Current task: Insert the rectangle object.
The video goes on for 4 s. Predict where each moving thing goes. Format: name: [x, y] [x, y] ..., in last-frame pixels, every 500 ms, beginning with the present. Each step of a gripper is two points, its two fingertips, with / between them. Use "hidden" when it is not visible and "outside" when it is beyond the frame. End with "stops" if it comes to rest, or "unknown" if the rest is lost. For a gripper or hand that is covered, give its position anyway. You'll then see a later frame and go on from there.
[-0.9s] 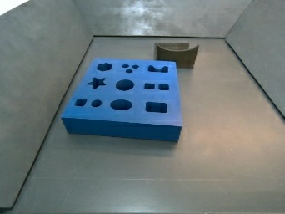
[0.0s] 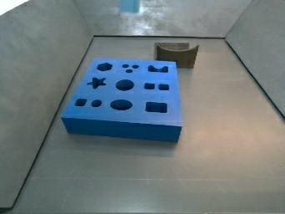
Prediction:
light blue rectangular block: [129, 0] [137, 6] [146, 11] [151, 19] [152, 34] [152, 57] [154, 75] [155, 81] [156, 84]
white robot gripper: outside outside outside [162, 14]/[144, 11] [158, 34]/[147, 28] [154, 60]/[151, 52] [155, 80]/[154, 71] [156, 85]/[155, 76] [157, 88]/[156, 79]

